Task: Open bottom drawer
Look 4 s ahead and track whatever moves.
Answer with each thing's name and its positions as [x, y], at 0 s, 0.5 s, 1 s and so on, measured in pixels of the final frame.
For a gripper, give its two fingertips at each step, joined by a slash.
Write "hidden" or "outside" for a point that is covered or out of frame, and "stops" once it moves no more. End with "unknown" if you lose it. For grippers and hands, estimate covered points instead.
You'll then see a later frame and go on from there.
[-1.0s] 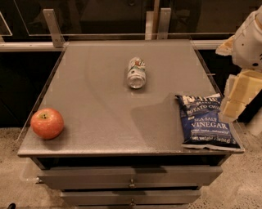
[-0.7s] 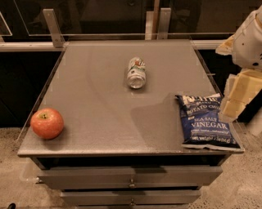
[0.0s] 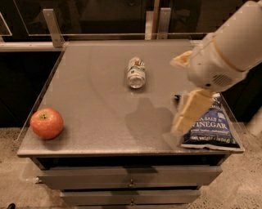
red apple: [47, 123] [47, 123] [47, 123] [47, 123] [47, 123] [47, 123] [46, 122] [52, 116] [58, 109]
robot gripper with yellow fingers: [175, 133]/[171, 62] [129, 139]/[125, 70] [89, 145]/[87, 78] [65, 151]/[64, 86] [44, 158]/[44, 93] [37, 156]/[37, 99] [39, 148]/[40, 106] [43, 138]/[47, 100] [48, 127]/[55, 94]

